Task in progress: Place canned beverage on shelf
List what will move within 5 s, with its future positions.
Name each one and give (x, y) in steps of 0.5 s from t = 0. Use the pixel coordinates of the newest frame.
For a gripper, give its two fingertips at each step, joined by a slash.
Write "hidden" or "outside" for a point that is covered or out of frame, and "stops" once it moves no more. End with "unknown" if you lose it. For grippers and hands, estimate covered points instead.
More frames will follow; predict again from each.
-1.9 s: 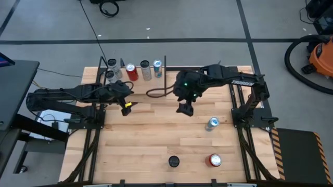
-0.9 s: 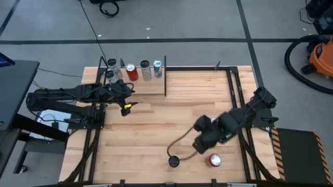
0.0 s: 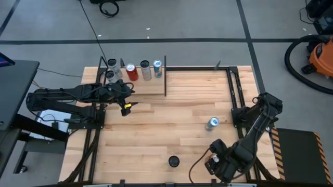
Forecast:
red soda can: (213, 161) (213, 161) (213, 161) (213, 160) (210, 157) (206, 152) (202, 148) (197, 142) (194, 138) stops
robot's left gripper: (135, 92)/(138, 103) (135, 92)/(138, 102) (135, 92)/(138, 102) (135, 92)/(138, 102) (136, 91)/(140, 102) (136, 91)/(140, 102) (136, 91)/(140, 102) (136, 91)/(140, 102) (137, 91)/(140, 101) (149, 99)/(150, 110) (162, 113)/(161, 124)
robot's right gripper: (212, 165)/(223, 158) (215, 171)/(225, 164) (213, 171)/(222, 164) (211, 168)/(219, 160) (207, 163)/(215, 154) (203, 159)/(212, 151) (200, 155)/(209, 147) (194, 149)/(203, 142) (192, 145)/(201, 138) (191, 150)/(200, 141) (191, 137)/(200, 126)

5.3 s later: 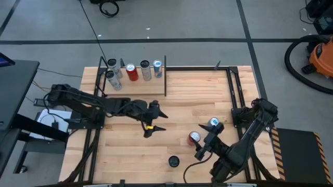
red soda can: (194, 138) (194, 138) (194, 138) (194, 138) (194, 138) (191, 135) (188, 131) (183, 130) (179, 129) stops
robot's left gripper: (168, 118)/(166, 129) (181, 121)/(178, 133) (189, 125)/(187, 137) (187, 125)/(185, 136) (182, 123)/(179, 135) (181, 123)/(178, 135) (180, 123)/(177, 135) (179, 123)/(176, 135) (179, 123)/(176, 135) (180, 123)/(177, 135) (181, 120)/(179, 131)
robot's right gripper: (190, 136)/(199, 125) (190, 135)/(198, 124) (189, 135)/(198, 123) (196, 146)/(204, 134) (199, 147)/(208, 139) (194, 141)/(202, 133) (187, 136)/(195, 128) (180, 134)/(187, 125) (181, 140)/(187, 130) (191, 138)/(198, 127) (193, 136)/(200, 126)

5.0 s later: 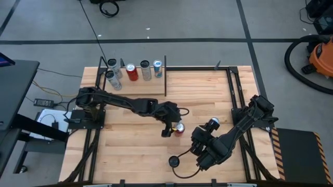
red soda can: (179, 129) (180, 130) (180, 130) (179, 129) (176, 128) (173, 126) (165, 121) (152, 110) (139, 98) (133, 93) (132, 88)
robot's left gripper: (181, 120)/(179, 131) (181, 124)/(179, 134) (182, 122)/(180, 133) (181, 123)/(180, 133) (181, 124)/(180, 133) (176, 122)/(174, 131) (169, 110)/(168, 120) (151, 93)/(151, 102) (138, 85)/(140, 94) (132, 85)/(135, 93) (129, 80)/(133, 86)

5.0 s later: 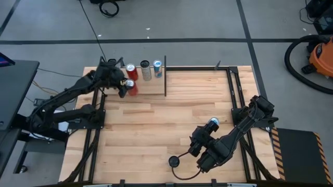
robot's left gripper: (129, 80)/(133, 86) (131, 83)/(135, 90) (130, 81)/(134, 87) (126, 77)/(130, 83) (128, 77)/(133, 83) (128, 77)/(134, 83) (129, 77)/(135, 83) (130, 74)/(135, 80) (124, 75)/(130, 82) (109, 79)/(118, 83) (103, 79)/(113, 80)
robot's right gripper: (190, 137)/(198, 127) (190, 136)/(197, 126) (189, 136)/(197, 126) (189, 136)/(197, 126) (189, 136)/(197, 126) (189, 136)/(197, 127) (189, 136)/(197, 127) (189, 137)/(196, 127) (188, 135)/(195, 125) (186, 128)/(193, 118) (183, 118)/(191, 109)

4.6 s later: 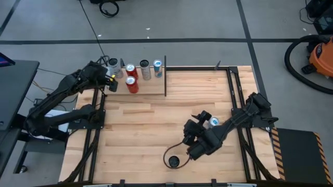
robot's left gripper: (109, 79)/(118, 82) (103, 79)/(114, 79) (107, 83)/(117, 83) (108, 83)/(119, 81) (103, 84)/(114, 81) (104, 87)/(114, 84) (106, 85)/(115, 81) (105, 84)/(115, 81) (104, 85)/(114, 82) (105, 87)/(114, 84) (104, 87)/(113, 85)
robot's right gripper: (185, 126)/(192, 116) (183, 118)/(191, 109) (184, 113)/(191, 104) (184, 112)/(191, 103) (184, 114)/(191, 105) stops

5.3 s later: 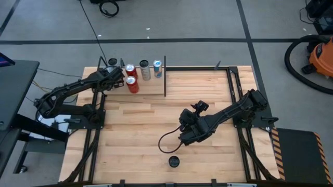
slim silver can with black top: (110, 79) (110, 80) (110, 83) (113, 94) (116, 105) (123, 119) (127, 131) (129, 141) (130, 147) (132, 154) (133, 158)
robot's left gripper: (104, 88)/(113, 86) (106, 89)/(112, 87) (105, 92)/(112, 92) (109, 102)/(115, 102) (113, 103)/(119, 104) (124, 103)/(130, 106) (127, 127)/(131, 131) (130, 142)/(133, 146) (132, 150)/(135, 155) (130, 144)/(133, 149) (139, 151)/(141, 156)

